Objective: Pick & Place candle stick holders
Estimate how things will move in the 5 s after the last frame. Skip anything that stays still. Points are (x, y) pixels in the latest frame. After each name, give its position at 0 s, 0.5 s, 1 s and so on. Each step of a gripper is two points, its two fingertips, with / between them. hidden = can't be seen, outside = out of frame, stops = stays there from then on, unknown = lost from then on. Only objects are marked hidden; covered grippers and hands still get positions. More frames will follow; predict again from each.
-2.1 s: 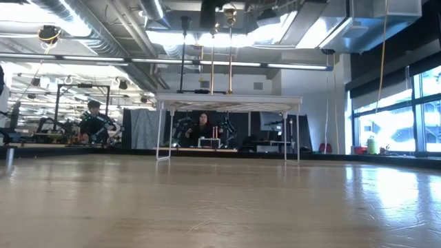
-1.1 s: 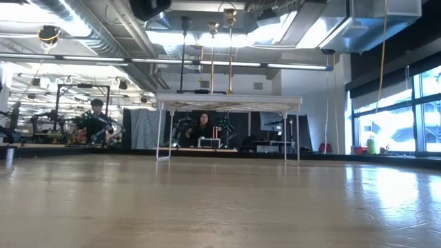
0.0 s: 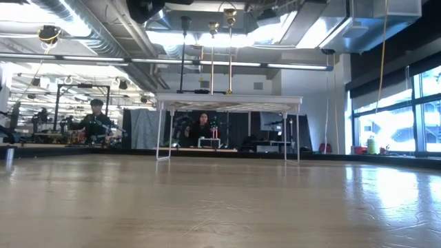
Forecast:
robot's left gripper: (190, 2)/outside outside outside outside outside outside outside outside outside outside (182, 11)/outside

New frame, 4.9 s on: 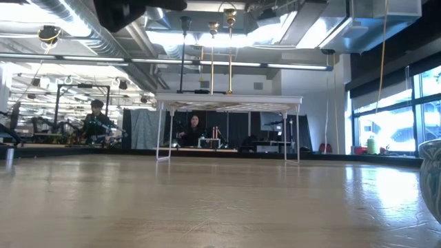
blue patterned ceramic pot: (433, 179) (433, 179) (433, 179) (433, 179) (433, 179) (432, 179) (432, 179) (426, 181) (424, 182) (424, 182) (404, 105)
robot's left gripper: (181, 6)/outside (187, 29)/(190, 1) (186, 31)/(189, 2) (186, 30)/(188, 1) (184, 21)/(184, 2) (185, 21)/(186, 4) (183, 21)/(184, 3) (183, 21)/(183, 3) (179, 25)/(179, 8) (177, 25)/(177, 8) (174, 27)/(173, 9)
robot's right gripper: outside outside outside outside outside outside outside outside/(428, 165) outside/(438, 205) outside (425, 160)/(424, 156)

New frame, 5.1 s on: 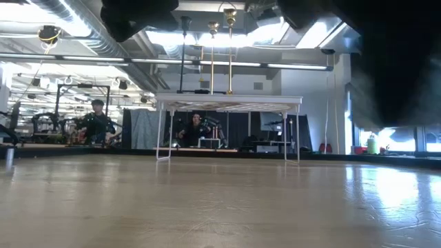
blue patterned ceramic pot: (398, 86) hidden hidden hidden (302, 44) (284, 74) (277, 83) (273, 84) (269, 85) (268, 90) (267, 95)
robot's left gripper: (172, 28)/(171, 10) (161, 24)/(161, 8) (136, 41)/(139, 34) (161, 56)/(167, 52) (187, 57)/(195, 52) (178, 57)/(186, 53) stops
robot's right gripper: (376, 116)/(384, 119) outside outside (312, 10)/(312, 31) (302, 46)/(298, 54) (273, 81)/(276, 87) (257, 80)/(261, 86) (257, 88)/(263, 93) (259, 89)/(266, 94) (258, 97)/(266, 102) (257, 100)/(265, 105)

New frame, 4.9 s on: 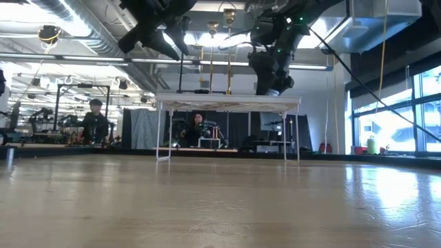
robot's right gripper: (257, 101)/(265, 105) (256, 100)/(265, 106) (250, 85)/(259, 91) (264, 93)/(273, 93) (261, 87)/(270, 91) (263, 61)/(270, 68) (293, 63)/(305, 67) (300, 72)/(301, 72) (290, 91)/(290, 91) (286, 92)/(286, 92) (285, 98)/(285, 98)

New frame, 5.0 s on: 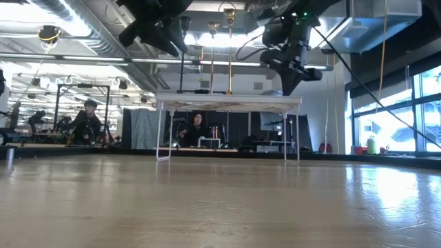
blue patterned ceramic pot: (273, 96) (265, 96) (258, 96) (250, 96) (247, 96) (244, 96) (242, 96) stops
robot's left gripper: (178, 56)/(185, 52) (176, 57)/(183, 54) (176, 58)/(183, 55) (176, 58)/(183, 55) (176, 58)/(183, 55) (176, 58)/(183, 55) (176, 59)/(183, 56) (174, 60)/(181, 57) (173, 57)/(180, 54) (175, 54)/(182, 50) (186, 38)/(193, 31)
robot's right gripper: (285, 98)/(285, 98) (276, 98)/(276, 98) (271, 97)/(271, 97) (263, 95)/(263, 95) (260, 93)/(260, 93) (260, 93)/(260, 93) (258, 94)/(258, 94) (252, 92)/(252, 92) (265, 75)/(265, 75) (289, 28)/(289, 28) outside

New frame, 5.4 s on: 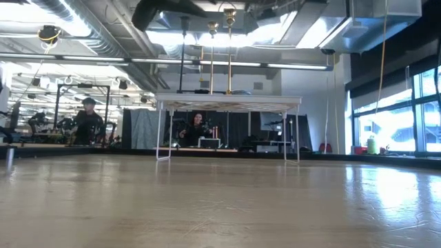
robot's left gripper: (207, 16)/(214, 5) (239, 14)/outside outside outside outside outside outside outside outside outside outside

